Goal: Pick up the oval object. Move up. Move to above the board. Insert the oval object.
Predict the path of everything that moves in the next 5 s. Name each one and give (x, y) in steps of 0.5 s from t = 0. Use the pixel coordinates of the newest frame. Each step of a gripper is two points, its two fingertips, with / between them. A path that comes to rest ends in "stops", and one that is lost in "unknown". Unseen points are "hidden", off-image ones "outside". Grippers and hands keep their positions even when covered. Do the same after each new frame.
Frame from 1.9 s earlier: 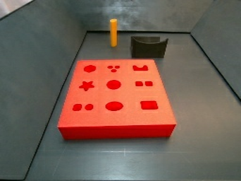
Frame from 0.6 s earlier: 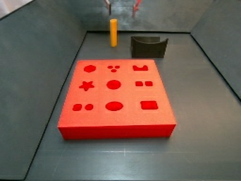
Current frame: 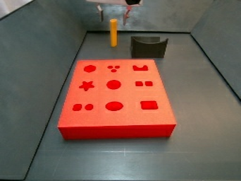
yellow oval peg: (113, 33) (113, 33) (113, 33) (113, 33) (113, 32) (113, 32) (114, 29) (112, 19) (109, 5) hidden hidden
gripper: (124, 25)/(104, 22) (125, 25)/(104, 23) (119, 27)/(110, 26) (118, 27)/(109, 26) (119, 27)/(110, 26) (119, 26)/(110, 25) (120, 23)/(111, 22) (120, 11)/(110, 10) outside outside outside

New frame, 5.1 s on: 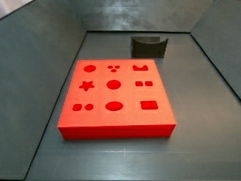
yellow oval peg: hidden (106, 0) (110, 0) (114, 5) (116, 14) (119, 28) (122, 62) (119, 65) stops
gripper: outside outside outside outside outside (129, 18)/(111, 17) (133, 52)/(115, 53) (124, 56)/(107, 56) (132, 55)/(114, 55) (129, 54)/(112, 55) (130, 56)/(113, 57)

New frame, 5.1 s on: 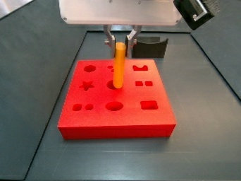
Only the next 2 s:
yellow oval peg: (119, 65) (113, 65) (115, 66) (116, 71) (116, 82)
gripper: (130, 56)/(113, 57) (124, 56)/(107, 57) (125, 57)/(109, 57) (126, 63)/(110, 63) (125, 76)/(110, 77)

